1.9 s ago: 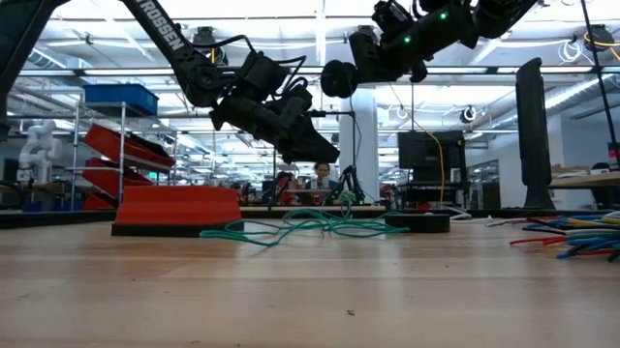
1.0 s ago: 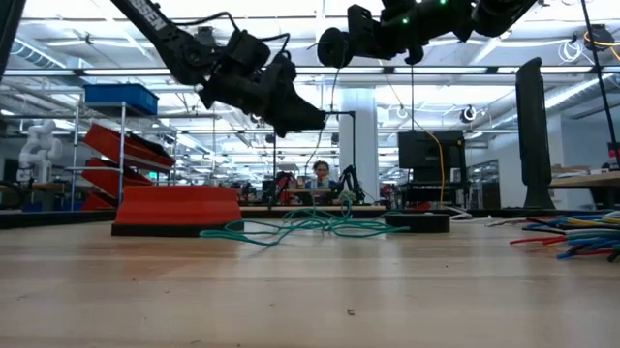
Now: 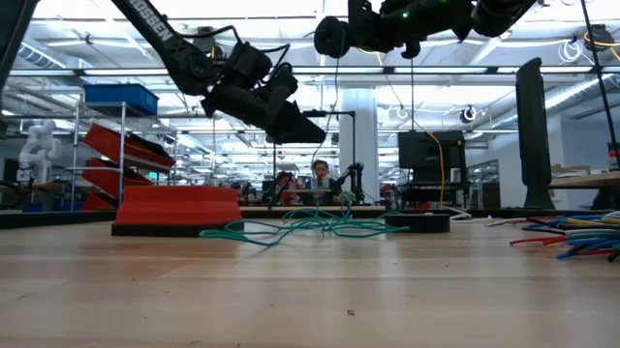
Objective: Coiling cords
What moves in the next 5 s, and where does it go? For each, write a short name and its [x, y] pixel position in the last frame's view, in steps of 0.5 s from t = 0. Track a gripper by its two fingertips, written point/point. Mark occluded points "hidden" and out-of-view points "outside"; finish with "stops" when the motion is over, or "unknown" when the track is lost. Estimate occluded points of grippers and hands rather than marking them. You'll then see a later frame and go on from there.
black spool: [332, 37] [332, 36] [332, 37] [332, 37] [332, 37] [327, 43] [322, 57] [328, 75] [348, 109] [358, 127] [365, 134]
robot's left gripper: [324, 140]/[325, 136] [318, 139]/[317, 131] [307, 140]/[306, 133] [308, 130]/[304, 120] [318, 135]/[314, 123] [315, 138]/[315, 137] [305, 145]/[305, 145] [295, 152]/[295, 152] [299, 142]/[299, 142] [306, 129]/[306, 129] [321, 110]/[321, 110]
robot's right gripper: [348, 43]/[348, 43] [348, 41]/[348, 41] [348, 43]/[348, 43] [348, 43]/[348, 43] [348, 43]/[348, 43] [339, 40]/[339, 40] [345, 78]/[345, 78] [339, 73]/[339, 73] [360, 105]/[360, 105] [372, 121]/[372, 121] [382, 136]/[382, 136]

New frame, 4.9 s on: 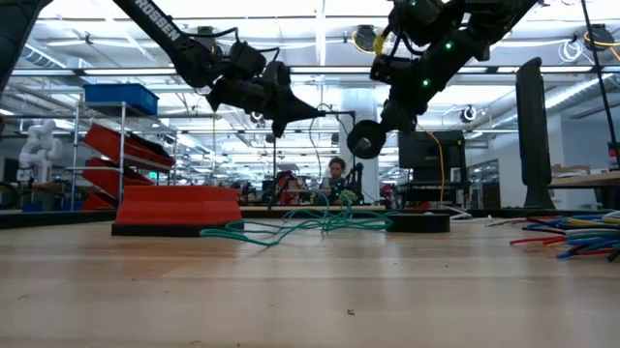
black spool: [366, 139] [359, 115] [345, 87] [335, 66] [339, 65] [349, 80] [351, 82] [351, 76] [351, 69] stops
robot's left gripper: [318, 114]/[318, 114] [331, 83]/[331, 83] [350, 57]/[350, 57] [354, 89]/[354, 89] [345, 101]/[345, 101] [340, 102]/[340, 102] [342, 127]/[343, 124] [353, 118]/[352, 113] [368, 146]/[369, 140] [368, 156]/[369, 152] [359, 160]/[359, 160]
robot's right gripper: [379, 133]/[379, 133] [375, 113]/[375, 113] [361, 86]/[361, 86] [351, 69]/[351, 69] [353, 64]/[353, 64] [367, 86]/[367, 86] [366, 72]/[366, 72] [370, 68]/[370, 68] [368, 67]/[368, 67] stops

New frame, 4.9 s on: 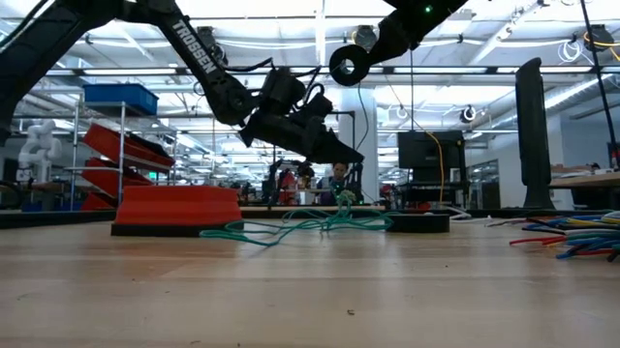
black spool: [349, 66] [358, 78] [367, 90] [376, 102] [366, 108] [356, 114] [343, 90] [337, 62] [331, 29] [325, 2] hidden
green cord: [317, 210] [316, 210] [315, 211] [314, 212] [315, 211] [316, 210] [318, 211] [317, 208] [315, 204] [313, 200] [310, 198]
robot's left gripper: [363, 160]/[363, 160] [347, 154]/[347, 154] [343, 116]/[343, 115] [326, 119]/[326, 119] [328, 115]/[328, 115] [343, 87]/[343, 87] [360, 78]/[360, 78] [360, 75]/[360, 75] [352, 28]/[353, 28] [345, 38]/[345, 38] [345, 55]/[345, 53]
robot's right gripper: [366, 65]/[366, 65] [376, 82]/[376, 82] [393, 101]/[393, 101] [391, 97]/[391, 97] [391, 112]/[391, 112] [374, 112]/[374, 112] [358, 90]/[358, 90] [348, 73]/[348, 73] [343, 23]/[343, 23] [343, 3]/[343, 3] outside

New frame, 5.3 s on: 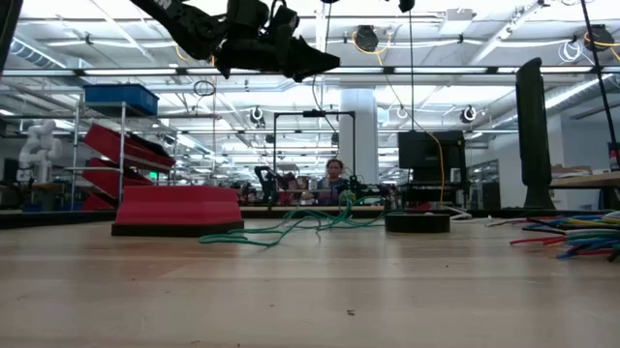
black spool: hidden [337, 1] [340, 1] [340, 1] [339, 2] [339, 2] [353, 28] [362, 76] [363, 105] [359, 108] [353, 100]
green cord: [311, 199] [309, 201] [314, 201] [314, 201] [315, 201] [315, 201] [313, 206] [313, 210] stops
robot's left gripper: [341, 63]/[341, 61] [337, 71]/[335, 69] [343, 107]/[341, 105] [344, 94]/[341, 89] [355, 87]/[351, 81] [356, 91]/[356, 91] [340, 103]/[340, 103] [339, 102]/[339, 102] [338, 99]/[338, 99] [339, 98]/[339, 97] [349, 86]/[349, 86]
robot's right gripper: outside outside outside [358, 1]/[358, 1] [358, 1]/[358, 1] [358, 2]/[358, 2] [370, 32]/[370, 32] [379, 78]/[379, 78] [381, 106]/[381, 106] [382, 120]/[382, 120] [370, 119]/[370, 119]

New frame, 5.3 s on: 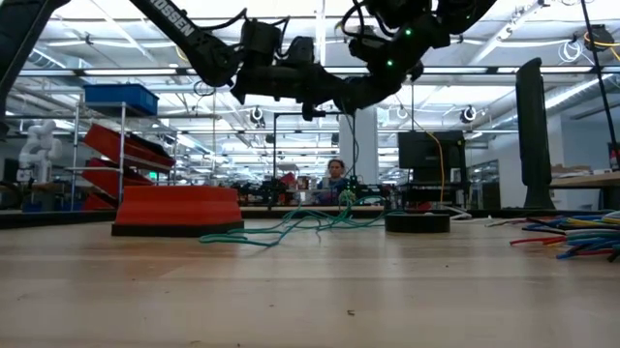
black spool: [350, 95] [344, 81] [340, 72] [341, 45] [343, 25] [344, 29] [344, 33] [345, 36] [346, 39] stops
robot's left gripper: [356, 88]/[356, 88] [360, 83]/[360, 82] [360, 87]/[360, 86] [355, 71]/[356, 70] [356, 76]/[358, 73] [359, 98]/[358, 96] [349, 110]/[345, 107] [360, 124]/[357, 121] [351, 131]/[347, 127] [344, 135]/[339, 129] [342, 144]/[338, 138]
robot's right gripper: [365, 108]/[365, 108] [350, 90]/[350, 90] [349, 86]/[349, 86] [345, 63]/[345, 63] [342, 47]/[342, 47] [342, 41]/[342, 41] [345, 58]/[345, 58] [346, 58]/[346, 58] [347, 62]/[347, 62] [349, 67]/[349, 67] [349, 66]/[349, 66]

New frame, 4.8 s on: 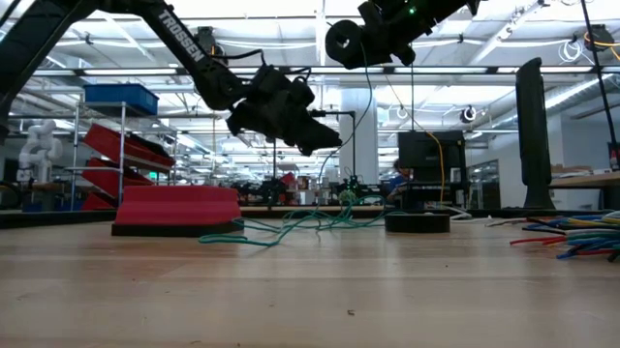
black spool: [347, 43] [347, 43] [347, 43] [347, 44] [350, 51] [366, 80] [382, 109] [392, 132] [377, 125] [367, 116] [368, 115]
robot's left gripper: [343, 141]/[338, 135] [348, 153]/[345, 147] [347, 157]/[345, 152] [341, 157]/[340, 153] [335, 159]/[335, 159] [332, 159]/[332, 159] [332, 157]/[332, 157] [338, 138]/[338, 138] [355, 109]/[355, 109] [374, 98]/[374, 98] [374, 104]/[374, 104]
robot's right gripper: [349, 67]/[349, 67] [349, 66]/[349, 66] [349, 66]/[349, 66] [349, 66]/[349, 66] [351, 74]/[351, 74] [377, 106]/[377, 106] [397, 121]/[397, 121] [407, 150]/[407, 150] [391, 140]/[391, 140] [377, 129]/[377, 129] [374, 134]/[374, 134]

